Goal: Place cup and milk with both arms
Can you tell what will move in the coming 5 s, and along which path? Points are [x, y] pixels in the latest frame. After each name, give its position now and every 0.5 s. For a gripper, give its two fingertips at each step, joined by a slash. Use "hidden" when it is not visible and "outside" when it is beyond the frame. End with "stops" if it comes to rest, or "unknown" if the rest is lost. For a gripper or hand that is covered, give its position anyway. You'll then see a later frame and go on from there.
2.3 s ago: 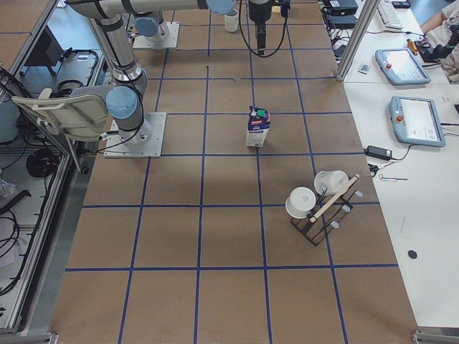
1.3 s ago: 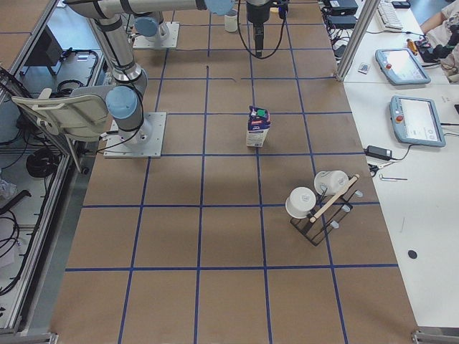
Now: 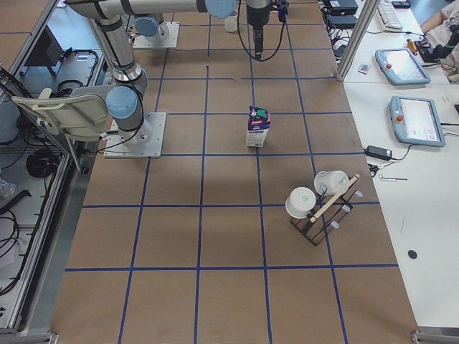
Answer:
robot's left gripper: outside outside outside outside outside outside outside [244, 1]/[245, 9] [235, 11]/[235, 21] [229, 15]/[230, 24] [229, 20]/[229, 22]
robot's right gripper: [257, 44]/[258, 59] [258, 44]/[259, 59] [258, 45]/[259, 59] [259, 44]/[260, 59] [260, 45]/[261, 59] [258, 46]/[260, 61] [264, 51]/[266, 65] [265, 73]/[264, 89] [265, 95]/[264, 111] [262, 103]/[262, 119] [259, 109]/[258, 125]

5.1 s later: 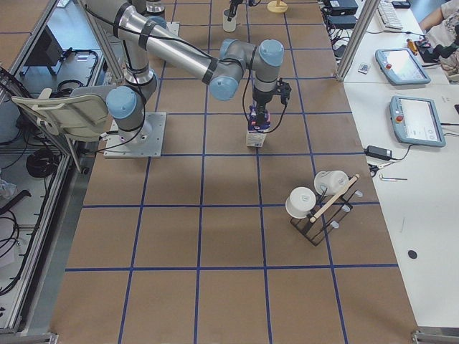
blue and white milk carton: [257, 128] [257, 128] [257, 128] [257, 128] [256, 122] [255, 110] [252, 95] [245, 86] [236, 76] [231, 74] [226, 73]
white cup: [229, 21] [234, 24] [230, 37] [223, 53] hidden hidden [222, 72] stops
robot's left gripper: [230, 20]/[230, 21] [235, 21]/[235, 22] [233, 38]/[233, 38] [222, 56]/[222, 57] [219, 65]/[219, 66] [221, 66]/[221, 66] [222, 62]/[223, 65] [235, 36]/[237, 44] outside/[244, 4] outside outside
robot's right gripper: [258, 110]/[257, 126] [257, 113]/[257, 127] [256, 116]/[256, 125] [256, 116]/[256, 123] [255, 112]/[255, 118] [254, 96]/[255, 101] [251, 84]/[251, 88] [245, 75]/[245, 80] [234, 63]/[234, 67] [228, 57]/[228, 62] [225, 60]/[225, 64]

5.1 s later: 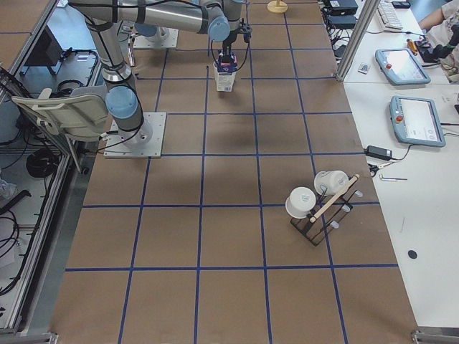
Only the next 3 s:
robot's right gripper: [225, 61]/[225, 65] [224, 59]/[224, 67] [239, 46]/[239, 59] [259, 38]/[258, 54] [258, 32]/[259, 47] stops

